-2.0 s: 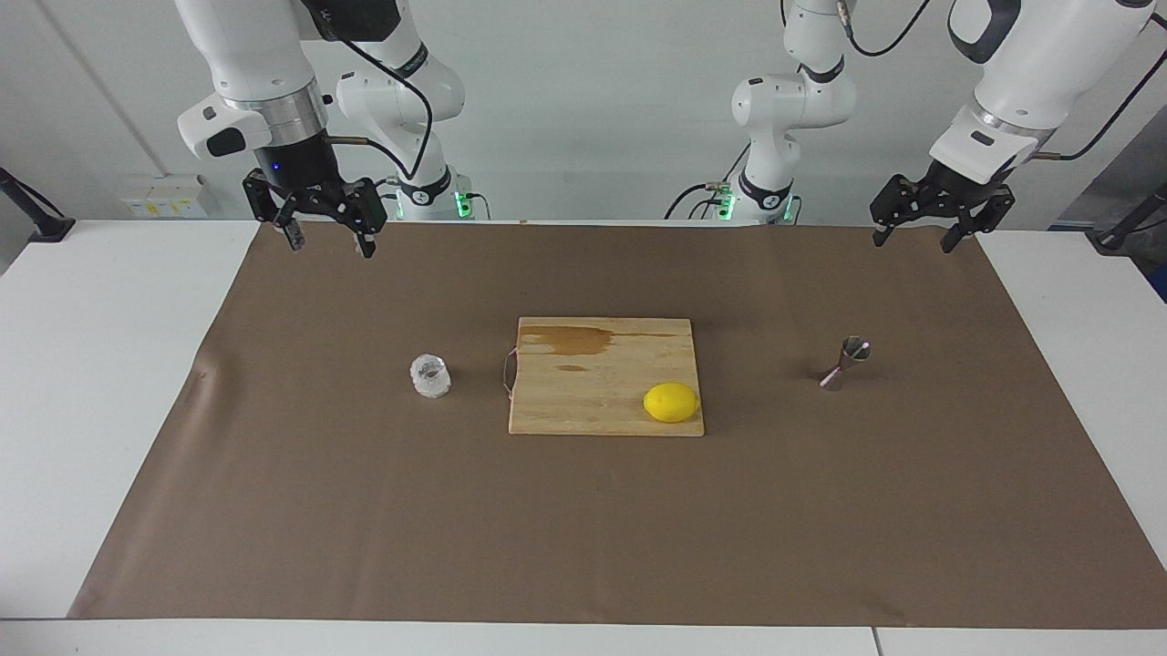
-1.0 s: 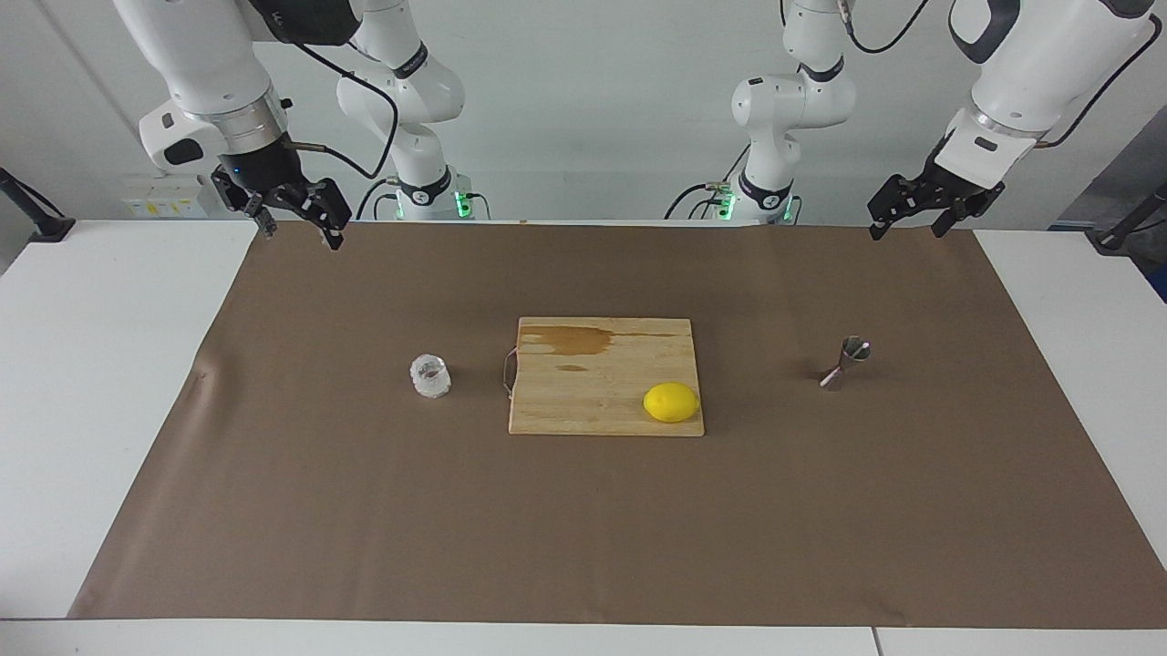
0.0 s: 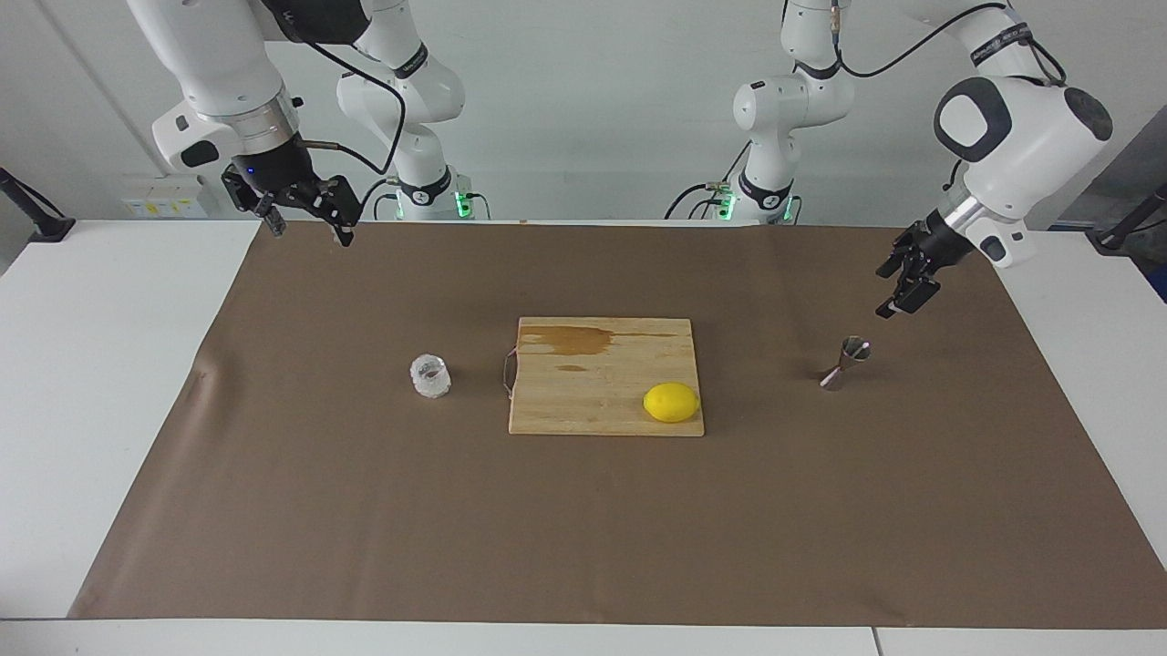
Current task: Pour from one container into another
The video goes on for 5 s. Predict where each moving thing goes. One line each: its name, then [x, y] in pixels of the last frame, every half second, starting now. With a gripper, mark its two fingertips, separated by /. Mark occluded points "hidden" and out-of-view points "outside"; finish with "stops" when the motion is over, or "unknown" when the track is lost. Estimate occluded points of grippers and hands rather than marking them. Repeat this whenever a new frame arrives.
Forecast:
robot's left gripper: [886, 311]/[886, 274] [886, 361]/[874, 323] [881, 383]/[868, 344] [860, 385]/[849, 345] [863, 385]/[851, 345] [863, 385]/[851, 345] [861, 384]/[850, 347] [859, 383]/[849, 351] [856, 380]/[849, 355] stops

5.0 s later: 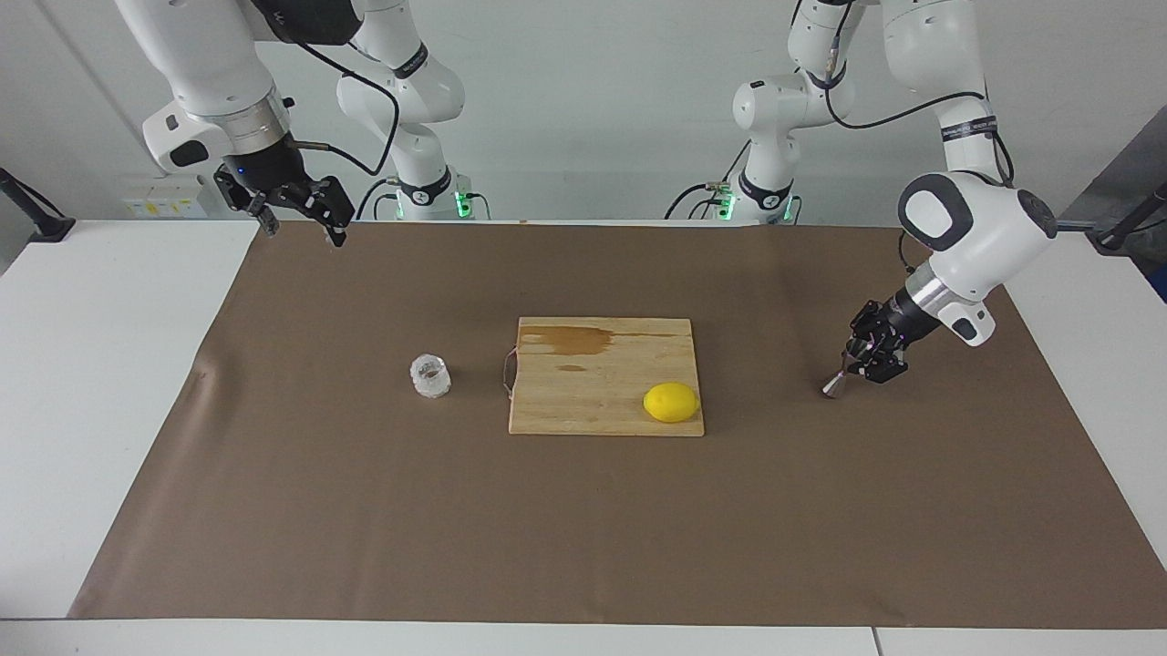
metal jigger: [844, 368] [841, 365] [839, 364] [718, 329] [637, 330] [609, 338] [600, 341] [596, 346] stops
robot's left gripper: [853, 377]/[848, 361] [848, 372]/[843, 355] [810, 354]/[805, 336] [716, 331]/[712, 313] [638, 331]/[635, 314] [605, 344]/[603, 328] [597, 349]/[594, 333] [594, 354]/[591, 339] [595, 358]/[592, 343] stops

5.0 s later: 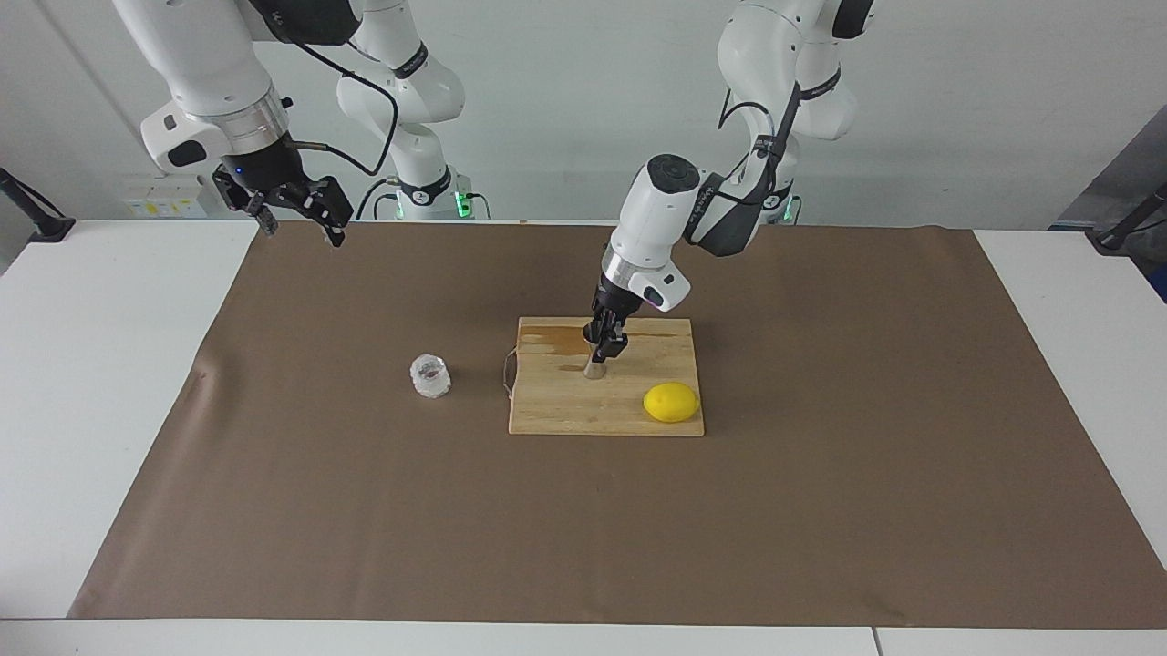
robot's left gripper: [597, 364]/[593, 339] [606, 362]/[600, 322] [650, 339]/[652, 296] [718, 317]/[735, 280] [818, 289]/[852, 265] [861, 276]/[917, 271] [875, 251]/[937, 252] [868, 248]/[931, 250] [872, 234]/[936, 236] stops
robot's right gripper: [275, 231]/[338, 241] [285, 254]/[351, 248] [318, 284]/[372, 255] [363, 321]/[390, 277] [394, 367]/[407, 321] [408, 384]/[413, 342] [414, 384]/[418, 343] [427, 392]/[431, 352] [431, 394]/[435, 354] [433, 391]/[437, 359] [436, 388]/[439, 365]

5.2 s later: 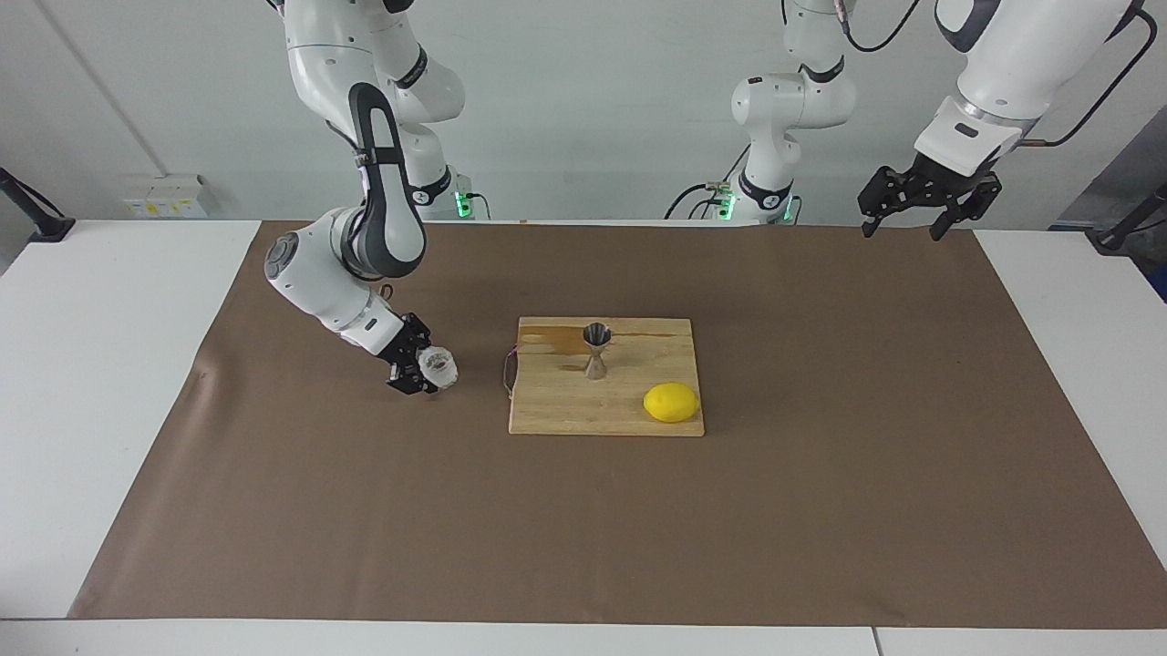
small clear glass: [436, 368] [438, 367] [438, 368] [448, 369] [485, 358] [520, 341] [547, 333] [564, 332] [572, 332] stops
robot's right gripper: [435, 390]/[439, 362] [437, 391]/[440, 359] [438, 387]/[441, 366] [446, 391]/[450, 369] [485, 381]/[491, 358] [513, 362]/[519, 338] [540, 353]/[546, 330] [549, 354]/[553, 332] [562, 354]/[563, 332] stops

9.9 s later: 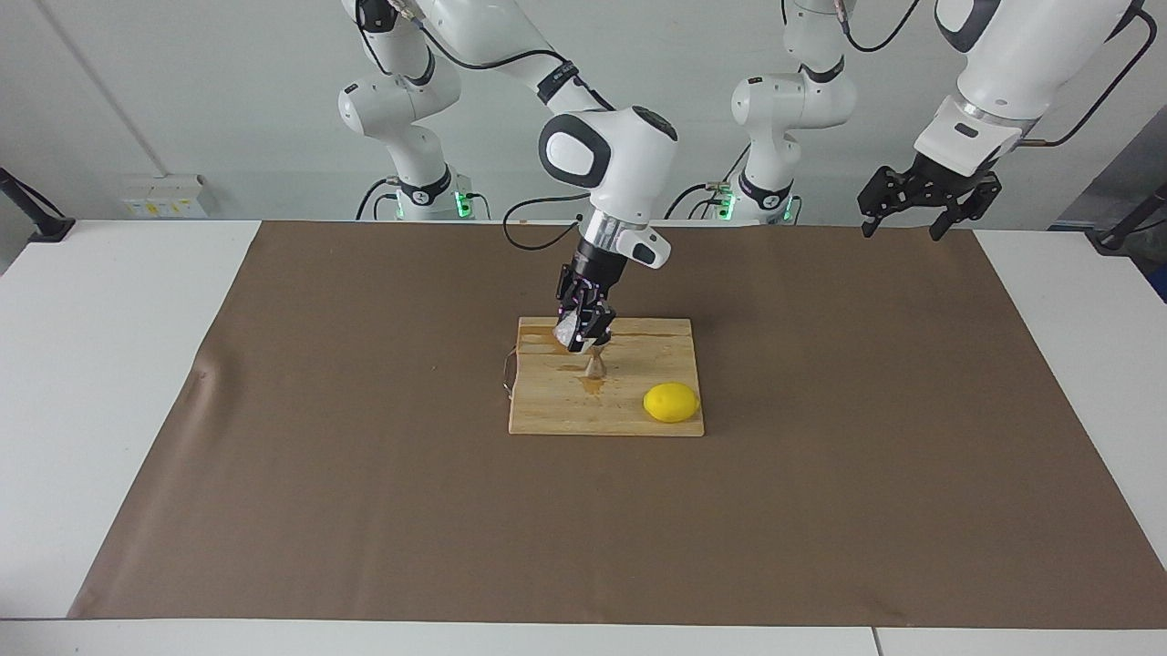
small clear glass: [578, 330] [579, 328] [578, 330] [575, 329] [569, 327] [561, 324] [533, 323] [472, 331] [427, 346] [394, 343] [388, 344]
robot's right gripper: [574, 350]/[563, 333] [576, 349]/[565, 332] [574, 350]/[563, 333] [570, 352]/[559, 335] [568, 347]/[558, 329] [563, 342]/[557, 323] [526, 339]/[526, 317] [468, 350]/[469, 325] [424, 366]/[426, 343] [396, 363]/[399, 342] [389, 363]/[391, 342]

